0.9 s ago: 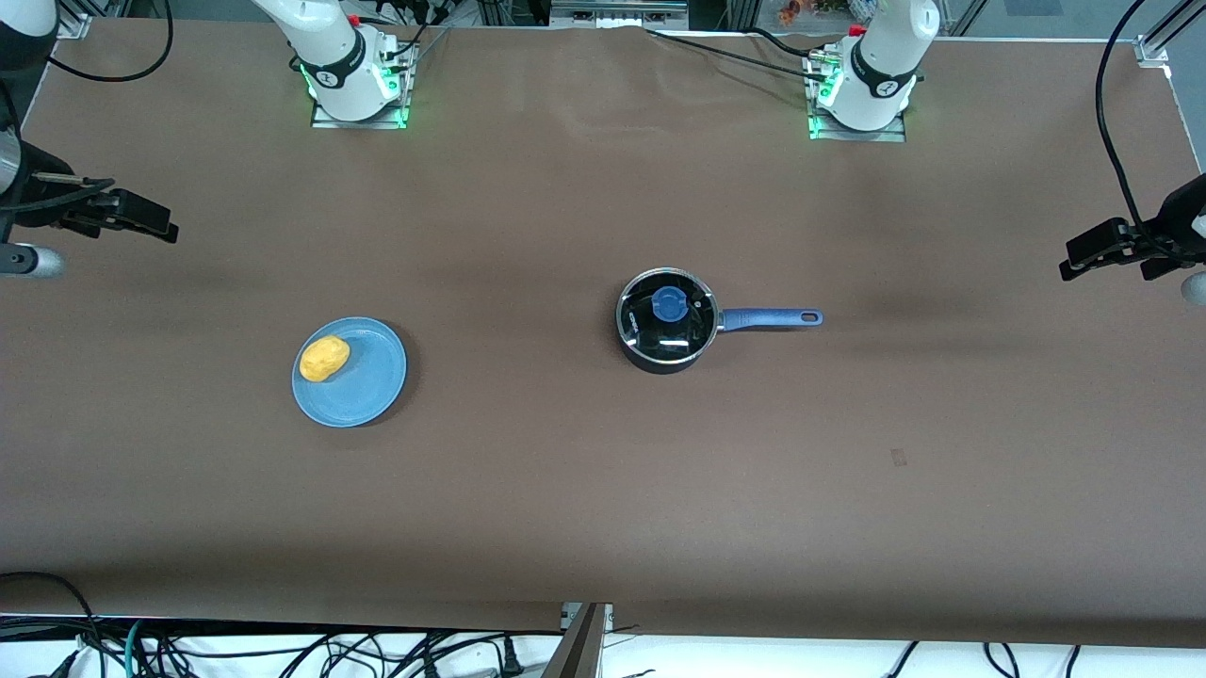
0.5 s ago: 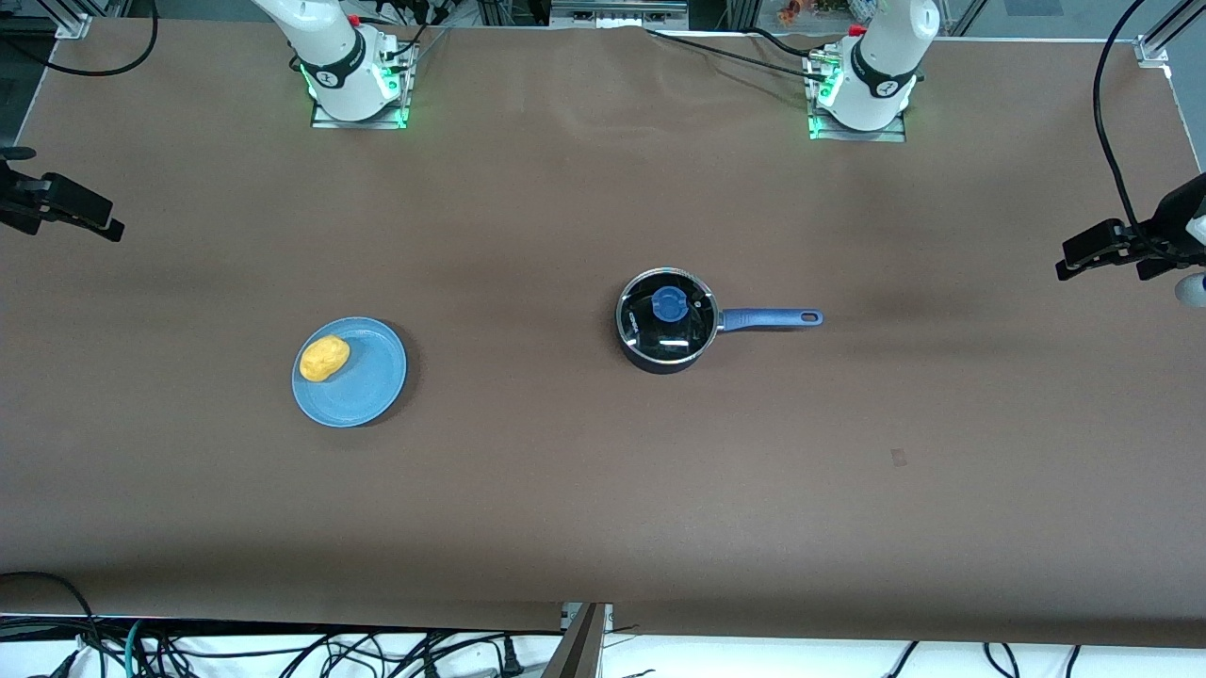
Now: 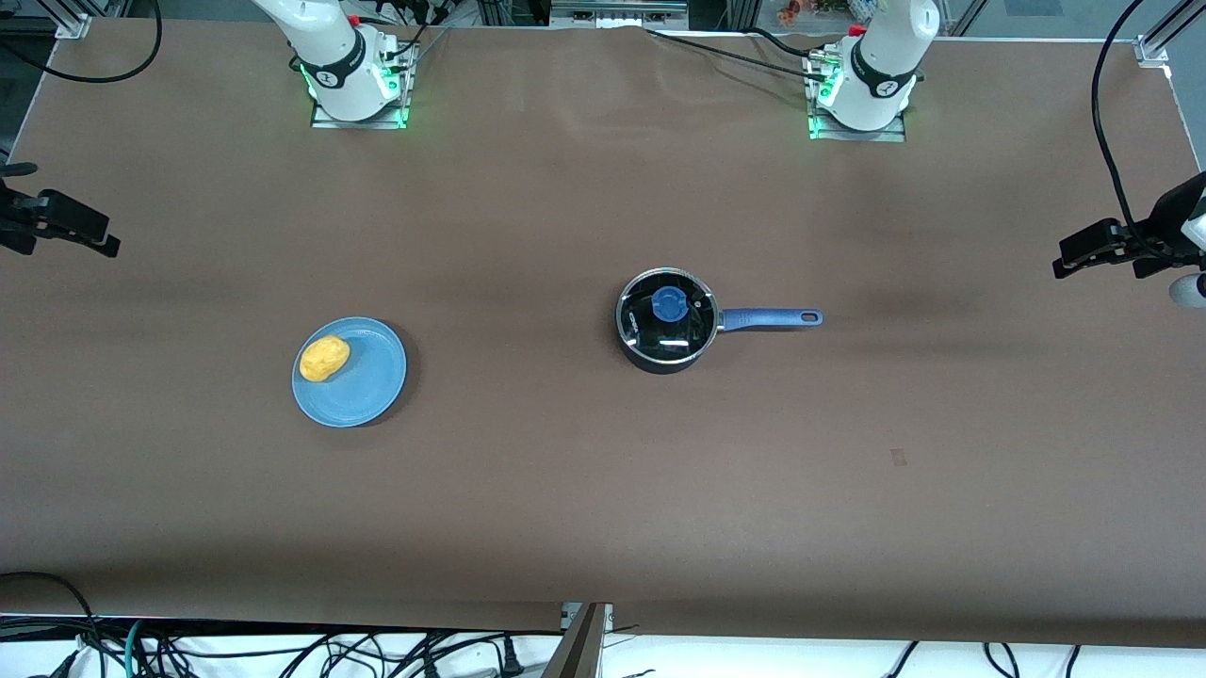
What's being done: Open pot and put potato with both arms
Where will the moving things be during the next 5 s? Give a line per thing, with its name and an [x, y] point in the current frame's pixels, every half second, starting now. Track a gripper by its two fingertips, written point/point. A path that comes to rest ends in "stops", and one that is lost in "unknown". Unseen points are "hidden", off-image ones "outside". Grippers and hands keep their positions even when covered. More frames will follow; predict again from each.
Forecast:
glass lid with blue knob: [667, 315] [667, 315] [667, 315] [667, 315] [667, 315] [667, 315] [665, 316] [703, 331] [780, 358] [858, 385] [952, 397]
robot's left gripper: [1058, 271]/[1132, 270] [972, 275]/[1043, 273] [732, 316]/[792, 307] [663, 324]/[716, 317] [645, 307]/[697, 300] [639, 296]/[691, 291] [644, 300]/[683, 295] [648, 301]/[681, 297] [685, 320]/[721, 317] [795, 360]/[833, 361] [953, 382]/[991, 388]
robot's right gripper: [36, 246]/[113, 249] [16, 245]/[93, 250] [16, 247]/[94, 250] [42, 251]/[121, 251] [41, 251]/[119, 251] [40, 251]/[119, 251] [60, 263]/[135, 263] [120, 264]/[186, 263] [218, 329]/[273, 326] [275, 351]/[322, 361] [312, 348]/[352, 368]

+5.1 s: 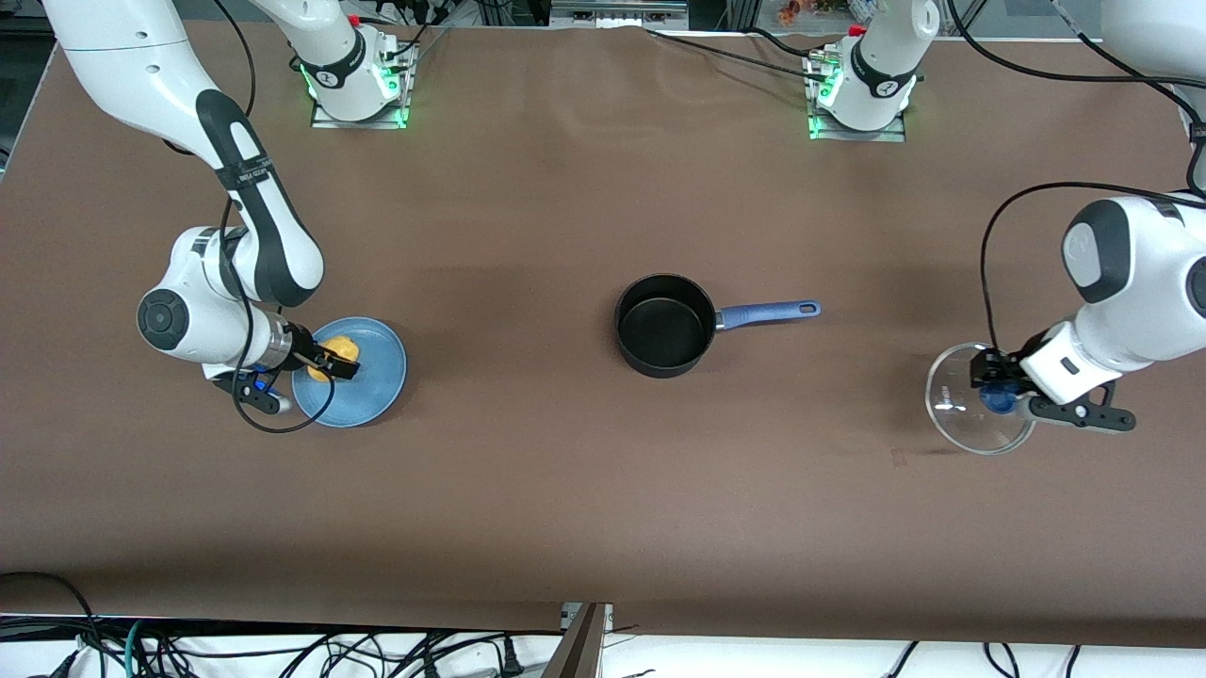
yellow potato: [334, 358] [342, 360] [391, 361] [531, 357] [657, 358] [682, 337] [655, 326] [639, 326] stops
robot's left gripper: [974, 382]/[1012, 389] [995, 376]/[1029, 381] [985, 373]/[1017, 378] [990, 377]/[1040, 384] [1020, 357]/[1080, 360] [1058, 301]/[1129, 297] [1055, 271]/[1129, 267] [1025, 273]/[1097, 270] stops
robot's right gripper: [313, 347]/[352, 368] [322, 350]/[350, 365] [370, 355]/[394, 377] [541, 347]/[555, 380] [657, 347]/[661, 382] [680, 318]/[681, 365] [629, 297]/[640, 349] [506, 318]/[531, 369] [306, 279]/[355, 321] [171, 262]/[239, 278] [149, 254]/[220, 257]

